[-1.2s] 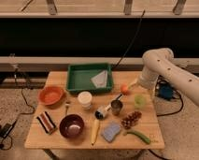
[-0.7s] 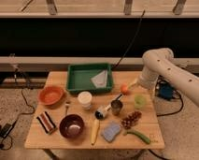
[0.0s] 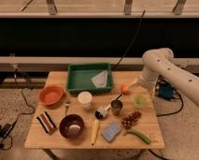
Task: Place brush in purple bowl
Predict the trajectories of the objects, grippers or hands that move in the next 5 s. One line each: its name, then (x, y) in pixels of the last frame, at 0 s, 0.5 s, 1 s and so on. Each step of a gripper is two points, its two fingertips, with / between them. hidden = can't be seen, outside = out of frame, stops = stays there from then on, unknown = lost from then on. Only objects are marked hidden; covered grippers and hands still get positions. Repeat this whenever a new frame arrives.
robot's right gripper: (150, 101)/(129, 92) (150, 101)/(129, 92) (150, 101)/(129, 92) (147, 99)/(126, 91) (130, 97)/(109, 91) (126, 98)/(106, 92) (126, 99)/(107, 94) (124, 102)/(106, 97) (124, 103)/(106, 99) (124, 104)/(106, 101) (122, 104)/(110, 102)

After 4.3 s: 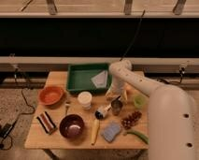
white dish brush: (108, 107) (109, 107) (109, 108) (112, 110) (113, 109) (112, 102) (111, 94) (106, 95) (100, 100) (90, 106) (80, 112)
robot's right gripper: (124, 104)/(106, 100) (124, 104)/(108, 101) (119, 103)/(114, 102) (118, 102)/(116, 102) (117, 101)/(115, 101) (116, 93)/(115, 93) (115, 87)/(113, 87) (114, 88)/(112, 88) (108, 92)/(106, 92) (94, 101)/(92, 101) (85, 105)/(83, 105)

